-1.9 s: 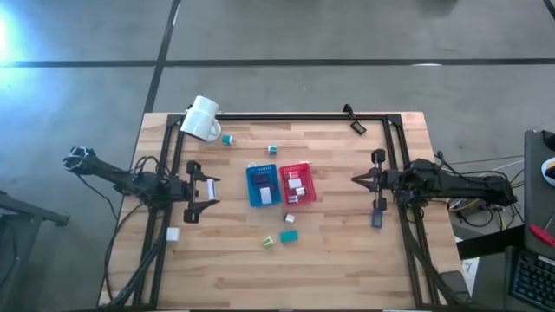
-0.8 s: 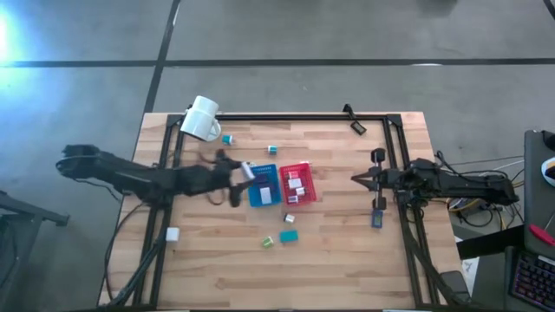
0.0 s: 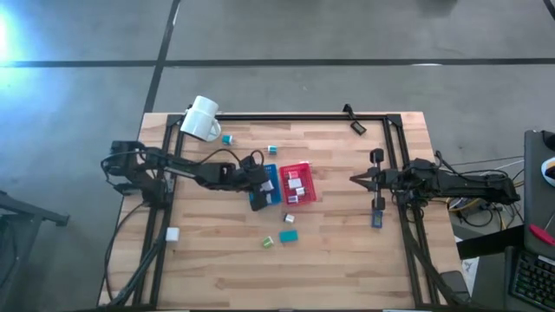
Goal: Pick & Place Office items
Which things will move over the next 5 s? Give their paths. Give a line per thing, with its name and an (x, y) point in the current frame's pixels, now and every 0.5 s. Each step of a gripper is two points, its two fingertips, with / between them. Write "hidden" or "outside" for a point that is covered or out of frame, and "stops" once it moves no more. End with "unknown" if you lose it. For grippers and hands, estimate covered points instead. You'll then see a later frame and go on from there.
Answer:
robot's left gripper: (266, 177)/(271, 191) (265, 177)/(270, 192) (266, 176)/(270, 192) (266, 175)/(271, 191) (269, 175)/(273, 192) (266, 171)/(270, 188) (251, 175)/(252, 186) (236, 183)/(236, 183) (232, 183)/(232, 183) (228, 180)/(228, 180) (227, 179)/(227, 179)

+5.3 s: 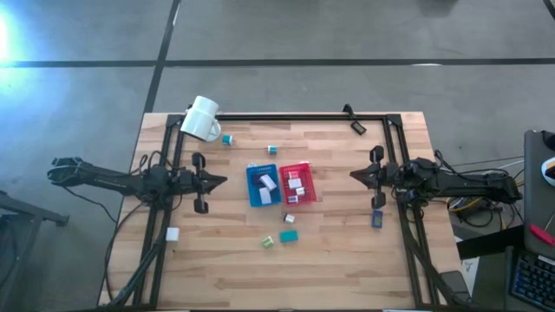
robot's right gripper: (350, 174)/(350, 174) (344, 173)/(344, 173) (342, 174)/(342, 174) (342, 173)/(342, 173) (341, 174)/(341, 173) (336, 165)/(336, 164) (329, 160)/(333, 152) (325, 163)/(330, 152) (314, 211)/(309, 197) (299, 229)/(290, 218) (294, 230)/(283, 222)

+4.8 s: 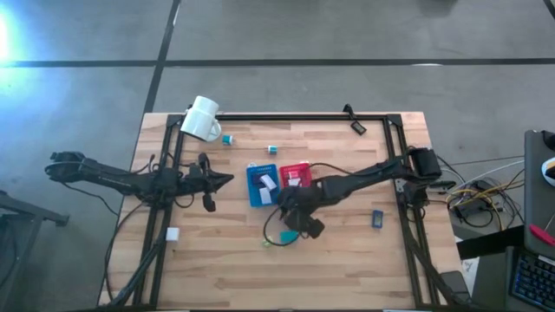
robot's left gripper: (234, 176)/(234, 177) (234, 177)/(234, 177) (234, 177)/(234, 177) (234, 177)/(234, 177) (234, 171)/(234, 171) (230, 159)/(231, 160) (232, 161)/(232, 161) stops
robot's right gripper: (290, 230)/(281, 220) (296, 224)/(285, 217) (300, 222)/(290, 213) (311, 203)/(312, 189) (312, 204)/(315, 191) (307, 216)/(312, 202) (303, 215)/(308, 201) (321, 203)/(323, 186) (323, 202)/(319, 189) (321, 193)/(319, 182) (322, 189)/(321, 182)

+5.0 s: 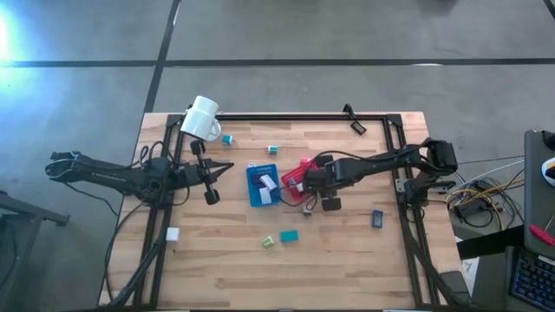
red plastic basket: (305, 181) (315, 175) (312, 176) (311, 177) (309, 178) (308, 179) (308, 179) (308, 179) (313, 174) (316, 175) (314, 180)
pink and white charger: (305, 161) (304, 157) (304, 157) (304, 157) (304, 157) (304, 157) (304, 157) (304, 157) (310, 153) (317, 147) (320, 144)
robot's right gripper: (322, 189)/(321, 182) (328, 196)/(328, 196) (320, 195)/(320, 194) (316, 196)/(317, 192) (320, 199)/(319, 189) (340, 197)/(336, 187) (338, 194)/(333, 185) (331, 192)/(325, 184) (323, 191)/(321, 188) (316, 194)/(316, 194) (309, 206)/(308, 199)

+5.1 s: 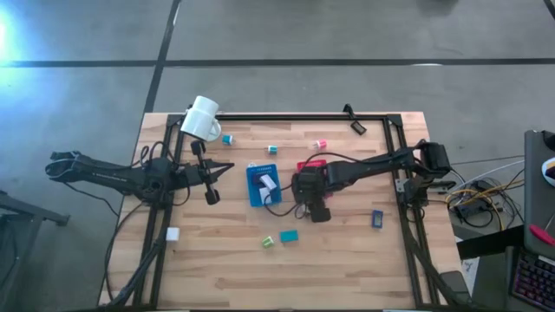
white cube charger: (173, 234) (173, 234) (173, 234) (173, 234) hidden hidden hidden hidden hidden hidden (219, 228)
robot's left gripper: (234, 164)/(234, 165) (234, 165)/(234, 165) (244, 179)/(244, 179) (251, 211)/(251, 212) (205, 228)/(206, 231) (183, 223)/(184, 240) (172, 224)/(174, 245) (172, 222)/(173, 243) (175, 230)/(174, 246) (190, 231)/(188, 247) (212, 227)/(212, 230)
robot's right gripper: (308, 206)/(305, 196) (297, 201)/(295, 189) (325, 191)/(325, 187) (332, 180)/(332, 179) (323, 190)/(323, 189) (316, 197)/(315, 196) (316, 198)/(315, 196) (316, 198)/(315, 196) (316, 198)/(315, 196) (315, 197)/(315, 196) (310, 203)/(309, 202)

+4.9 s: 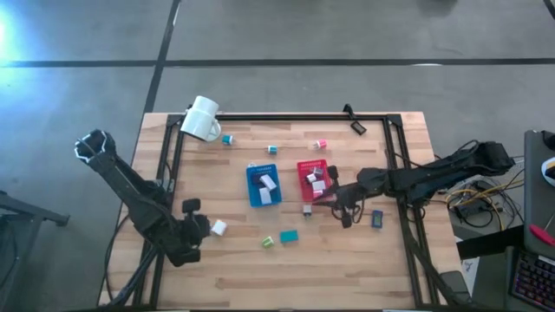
white cube charger: (219, 228) (221, 227) (229, 223) hidden hidden (255, 176) (267, 181) (288, 182) (297, 183) stops
robot's left gripper: (211, 228)/(211, 234) (219, 228)/(221, 233) (218, 217)/(229, 233) (222, 222)/(226, 230) (243, 214)/(246, 224) (259, 175)/(258, 187) (271, 179)/(268, 190) (294, 179)/(293, 190) (302, 180)/(302, 190) stops
robot's right gripper: (312, 203)/(311, 201) (305, 203)/(305, 201) (306, 204)/(306, 202) (306, 204)/(306, 202) (304, 200)/(304, 199) (307, 182)/(307, 180) (304, 202)/(304, 195) (301, 198)/(305, 180) (302, 197)/(305, 180) (301, 199)/(304, 182) (294, 195)/(299, 181)

